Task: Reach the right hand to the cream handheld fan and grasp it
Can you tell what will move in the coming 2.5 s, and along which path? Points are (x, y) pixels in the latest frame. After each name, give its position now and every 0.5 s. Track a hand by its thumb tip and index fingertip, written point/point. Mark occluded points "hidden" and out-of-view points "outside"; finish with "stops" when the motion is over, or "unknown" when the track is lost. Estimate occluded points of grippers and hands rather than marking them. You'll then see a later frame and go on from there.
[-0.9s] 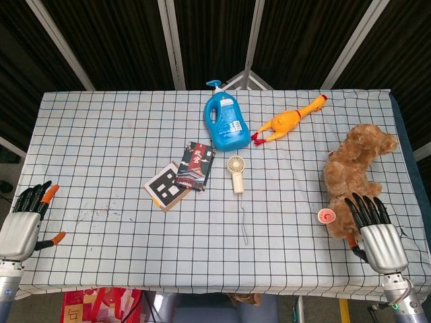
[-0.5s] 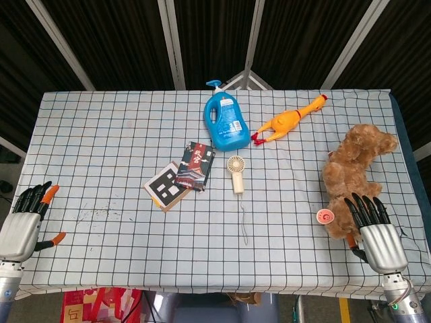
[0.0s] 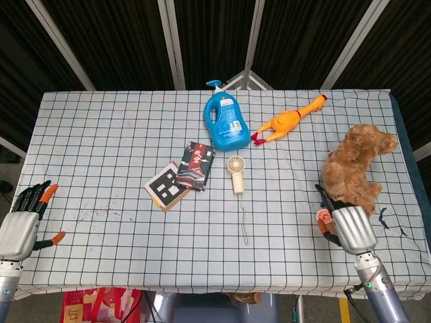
left robot hand: (65, 232)/(57, 185) (61, 231)/(53, 183) (60, 230)/(51, 182) stops
right robot hand: (320, 220)/(317, 185) (268, 201)/(257, 177) (250, 196)/(241, 174) (248, 196)/(239, 173) (246, 200)/(237, 176) (244, 200)/(236, 176)

